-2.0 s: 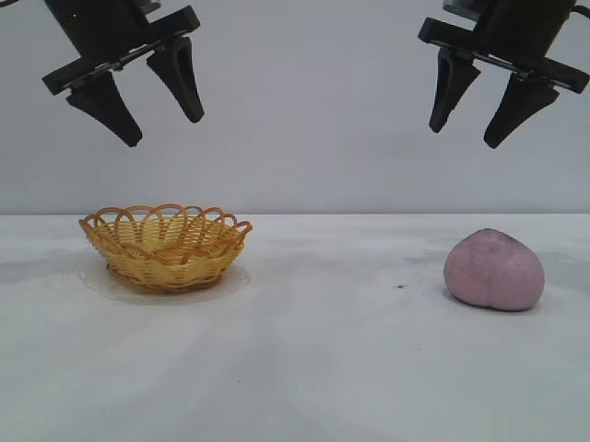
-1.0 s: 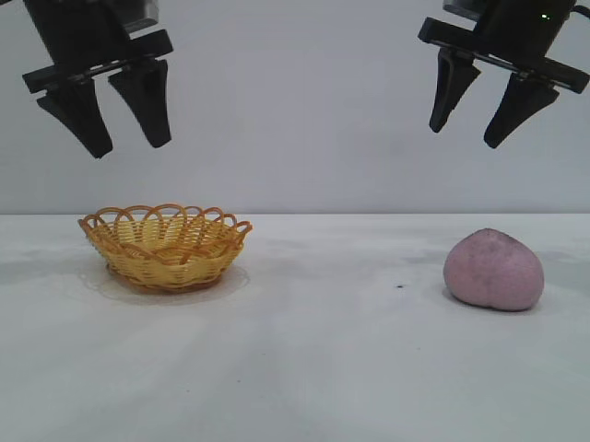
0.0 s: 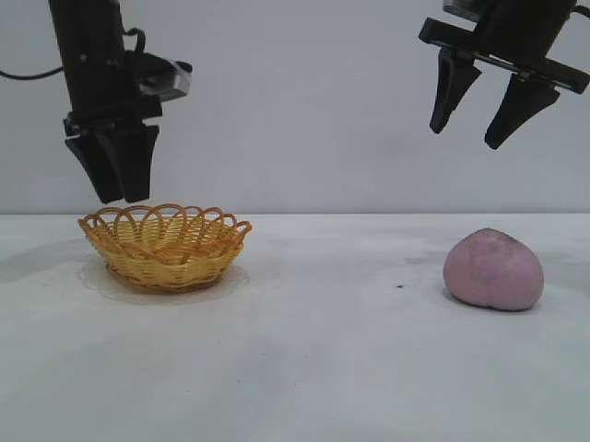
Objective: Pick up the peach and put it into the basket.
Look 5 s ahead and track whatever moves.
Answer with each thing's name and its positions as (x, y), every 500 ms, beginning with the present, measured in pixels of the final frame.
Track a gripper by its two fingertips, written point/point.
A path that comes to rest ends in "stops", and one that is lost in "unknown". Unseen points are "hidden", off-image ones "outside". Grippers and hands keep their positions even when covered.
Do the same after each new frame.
yellow wicker basket: (166, 249) (166, 248) (201, 206) (252, 139) (276, 189) (293, 201) (291, 220) (296, 238) (296, 252) (289, 263) (289, 263)
left gripper: (111, 201)/(137, 200) (117, 235)/(135, 239) (142, 194)/(155, 192) (173, 128)/(184, 116) (180, 173)/(195, 157) (187, 206)/(199, 184) (184, 229)/(197, 206) (193, 249)/(207, 227) (189, 252)/(217, 231) (147, 271)/(247, 213) (100, 196)/(181, 174)

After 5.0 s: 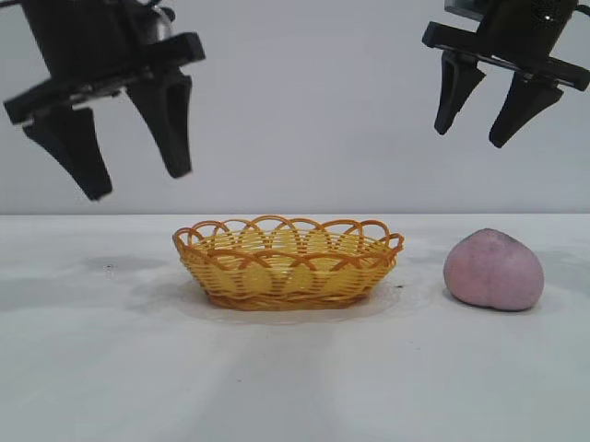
left gripper: (100, 196)/(181, 174) (0, 167)/(47, 158) outside outside outside outside outside outside outside outside outside
right gripper: (440, 133)/(496, 145) (441, 134)/(497, 146) (441, 134)/(497, 147) (441, 134)/(497, 147) (441, 135)/(498, 148) (442, 135)/(499, 148) (443, 136)/(500, 149) (443, 136)/(499, 149) (446, 137)/(501, 149) (454, 137)/(511, 149) (463, 131)/(523, 146)

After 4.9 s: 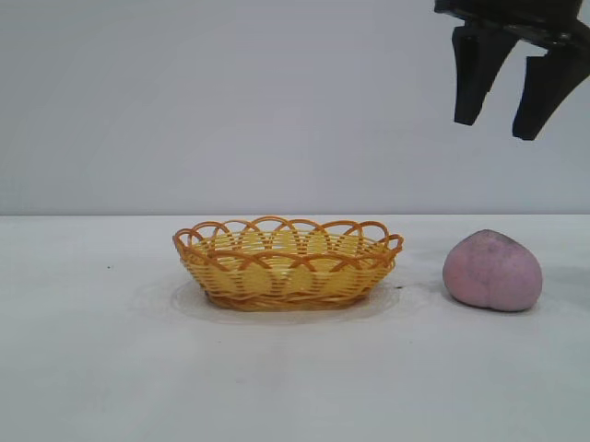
pink peach: (493, 271) (493, 271) (493, 267) (490, 211) (423, 200) (321, 213) (300, 242) (302, 251) stops
right gripper: (464, 122)/(524, 138) (460, 177)/(521, 191) (471, 244)/(521, 250) (476, 192)/(506, 188) (413, 182)/(436, 175) (311, 197)/(335, 190) (270, 203)/(324, 209) (295, 181)/(365, 195) (474, 180)/(545, 184) (556, 117)/(588, 121) outside

